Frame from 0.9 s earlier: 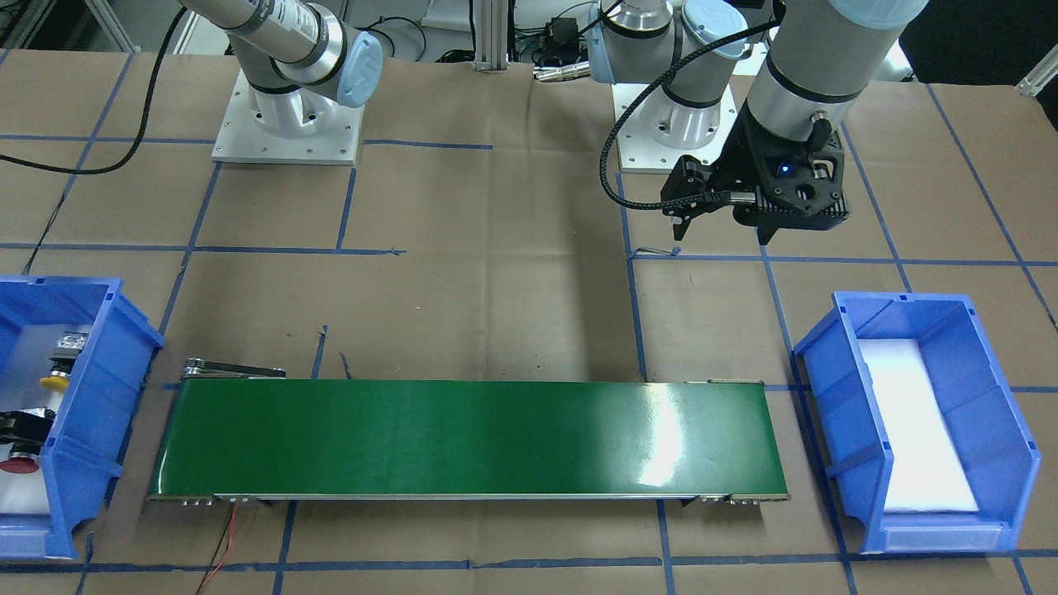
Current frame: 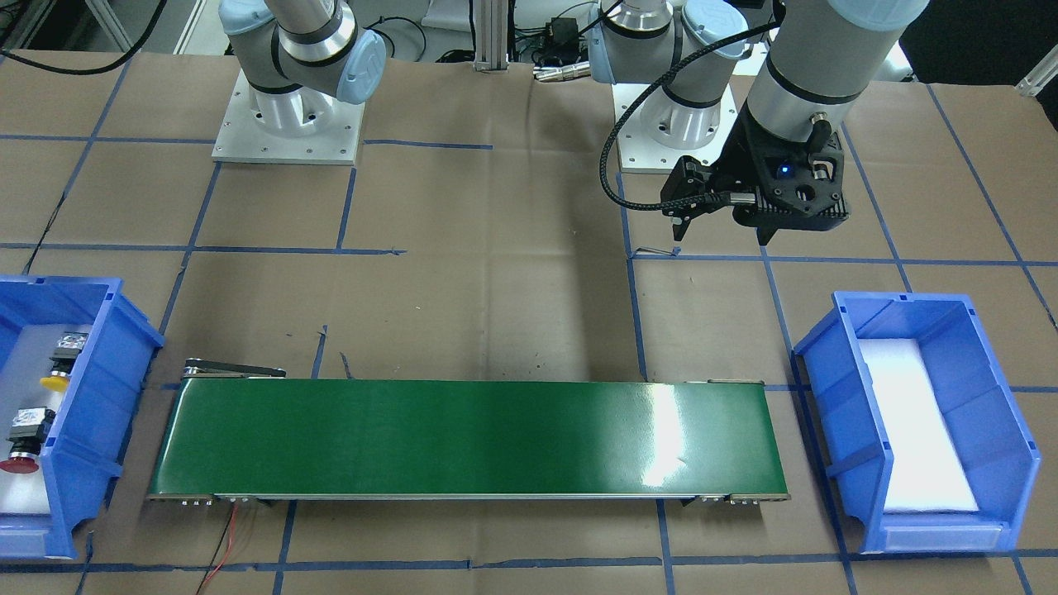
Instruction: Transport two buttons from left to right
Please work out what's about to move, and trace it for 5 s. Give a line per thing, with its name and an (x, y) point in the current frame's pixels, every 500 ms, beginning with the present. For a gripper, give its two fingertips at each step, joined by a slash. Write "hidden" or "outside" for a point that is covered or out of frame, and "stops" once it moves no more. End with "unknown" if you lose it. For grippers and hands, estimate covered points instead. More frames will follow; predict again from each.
robot's right gripper: outside (125, 304)/(31, 297) (313, 212)/(222, 212) (345, 197)/(257, 200) (330, 170)/(245, 170) (305, 172)/(220, 170) (332, 174)/(250, 178) (339, 175)/(258, 182) (328, 176)/(246, 181) stops

